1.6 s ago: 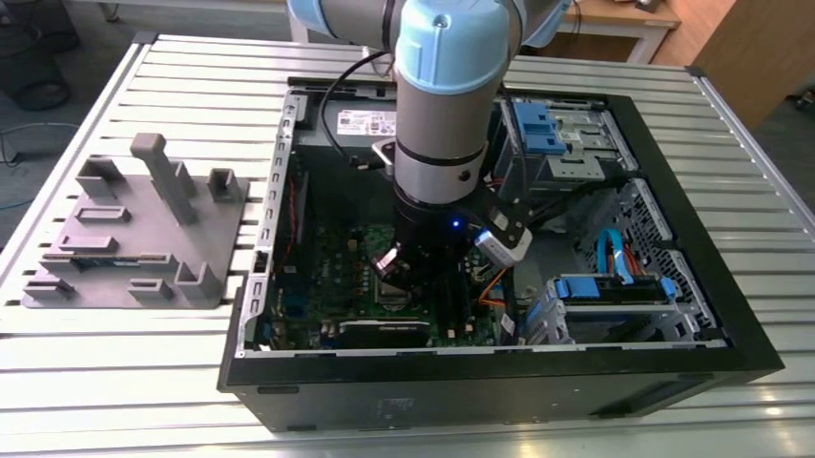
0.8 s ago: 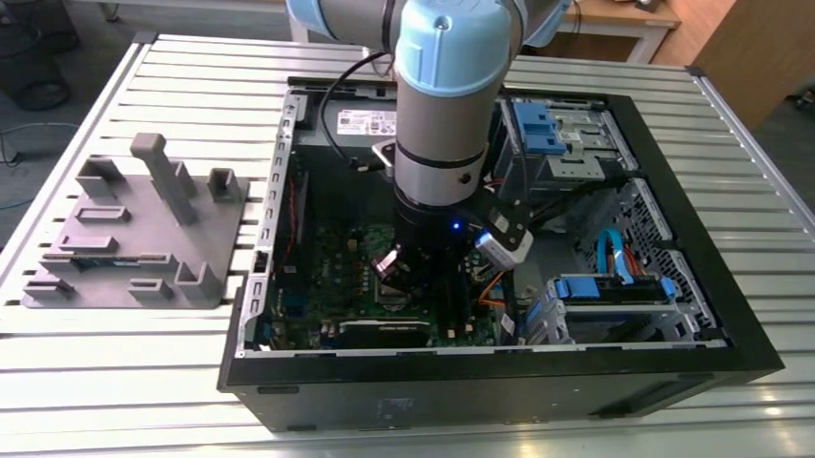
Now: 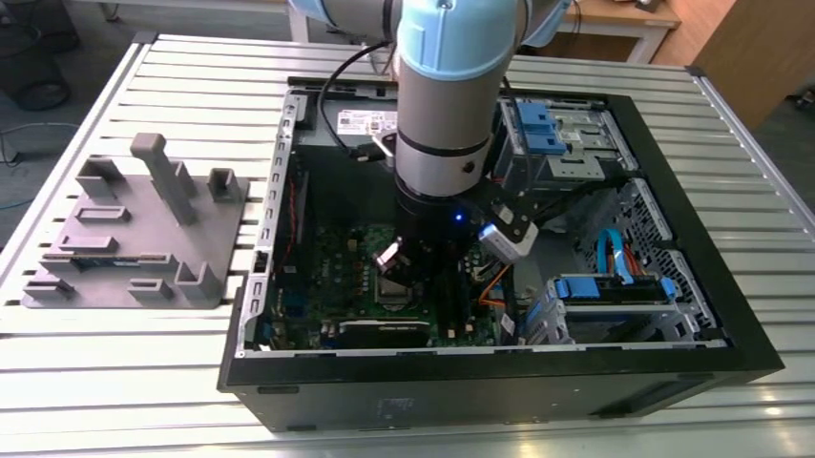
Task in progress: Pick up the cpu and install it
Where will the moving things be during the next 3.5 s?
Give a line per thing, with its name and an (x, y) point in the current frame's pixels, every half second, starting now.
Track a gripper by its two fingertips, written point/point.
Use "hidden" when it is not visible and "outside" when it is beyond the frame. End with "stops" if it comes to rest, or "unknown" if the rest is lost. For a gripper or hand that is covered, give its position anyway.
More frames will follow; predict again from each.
gripper: (426, 303)/(425, 303) (427, 297)/(427, 298) (428, 295)/(427, 295) (425, 295)/(425, 295) (412, 292)/(412, 293) (405, 288)/(405, 288) stops

